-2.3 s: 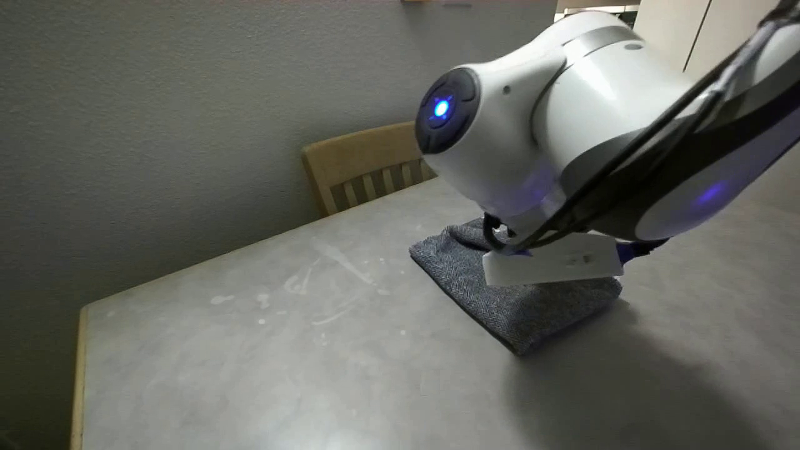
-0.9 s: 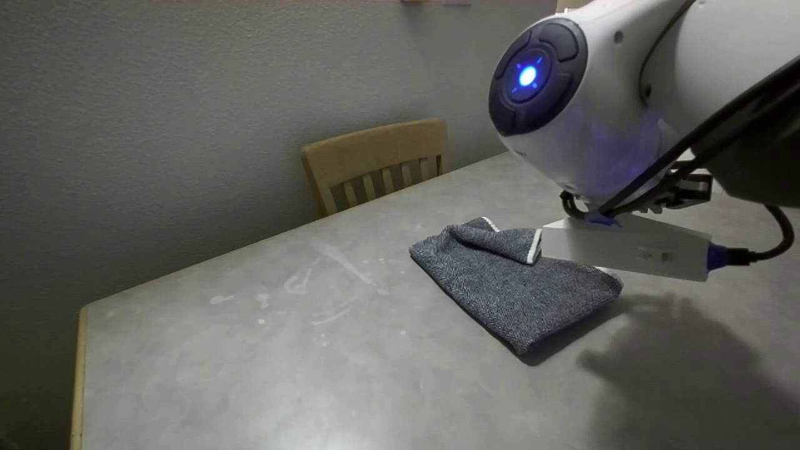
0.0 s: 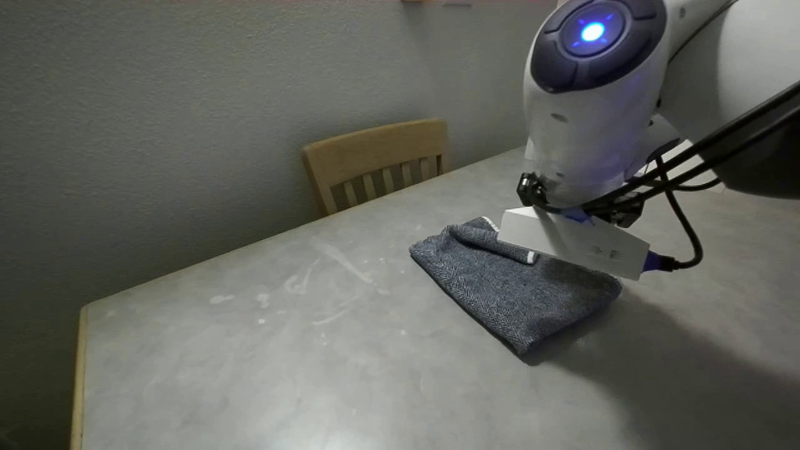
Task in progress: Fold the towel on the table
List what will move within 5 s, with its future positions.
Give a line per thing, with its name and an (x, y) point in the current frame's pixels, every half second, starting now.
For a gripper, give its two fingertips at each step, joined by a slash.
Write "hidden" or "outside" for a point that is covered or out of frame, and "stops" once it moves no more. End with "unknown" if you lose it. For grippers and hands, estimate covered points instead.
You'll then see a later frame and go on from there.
gripper: (595, 224)/(547, 214) (578, 224)/(527, 201) (554, 235)/(503, 208) (532, 255)/(487, 220) (541, 336)/(487, 294) (549, 284)/(491, 255) (547, 245)/(489, 220) (566, 257)/(506, 237) (568, 254)/(510, 237) (567, 263)/(508, 247) (567, 274)/(508, 261)

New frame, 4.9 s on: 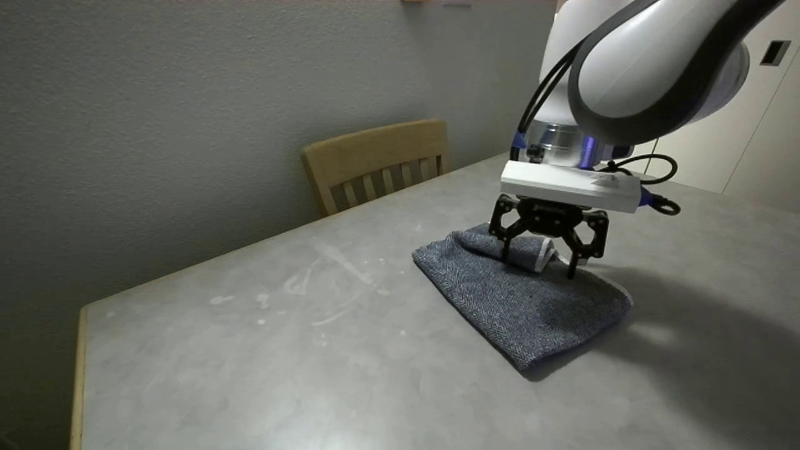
gripper: (566, 273)/(507, 260) (570, 275)/(512, 264) (563, 276)/(507, 264) (563, 266)/(507, 257) (564, 253)/(510, 243) (560, 251)/(508, 237) (556, 256)/(506, 237) (539, 251)/(494, 225) (525, 251)/(496, 231) (511, 245)/(505, 241) (522, 223)/(520, 222)

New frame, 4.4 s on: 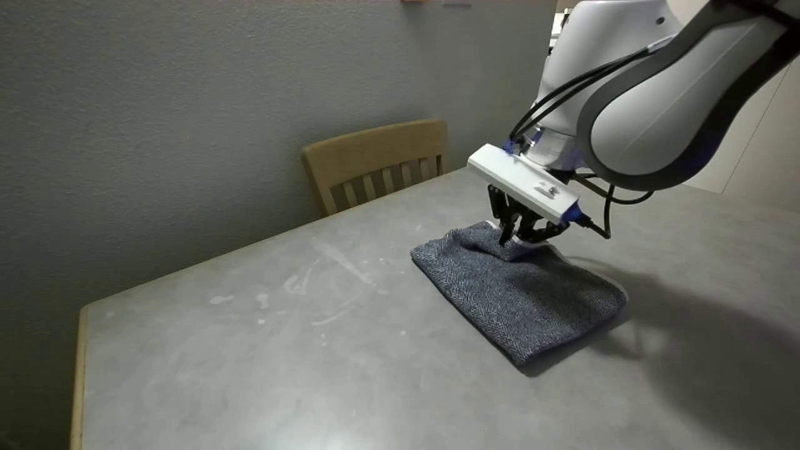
dark grey towel: (518, 289) (521, 285) (523, 285) (524, 286) (524, 285) (524, 285) (524, 285) (524, 285) (530, 278) stops
gripper: (513, 248)/(503, 240) (517, 228)/(516, 227) (525, 214)/(522, 213) (540, 225)/(518, 210) (560, 206)/(516, 184) (561, 193)/(513, 173) (559, 218)/(540, 209) (536, 248)/(535, 248) (538, 253)/(538, 252) (539, 248)/(538, 248) (545, 232)/(545, 232)

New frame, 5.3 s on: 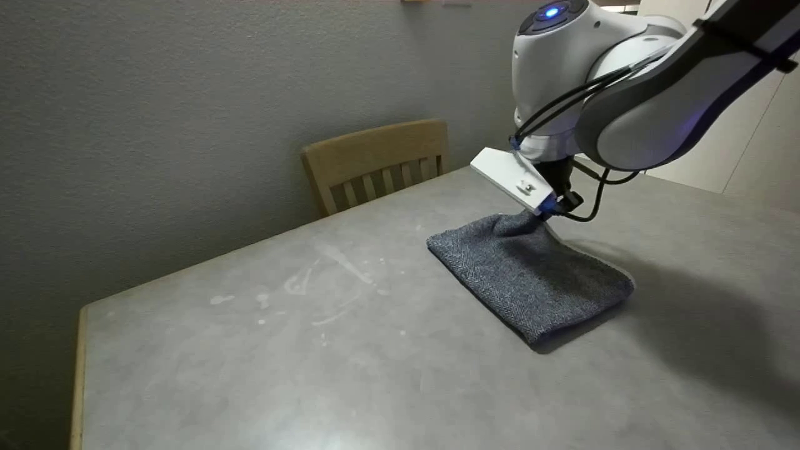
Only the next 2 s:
gripper: (544, 217)/(543, 217) (548, 207)/(547, 207) (550, 192)/(549, 191) (562, 173)/(562, 173) (587, 178)/(561, 169)

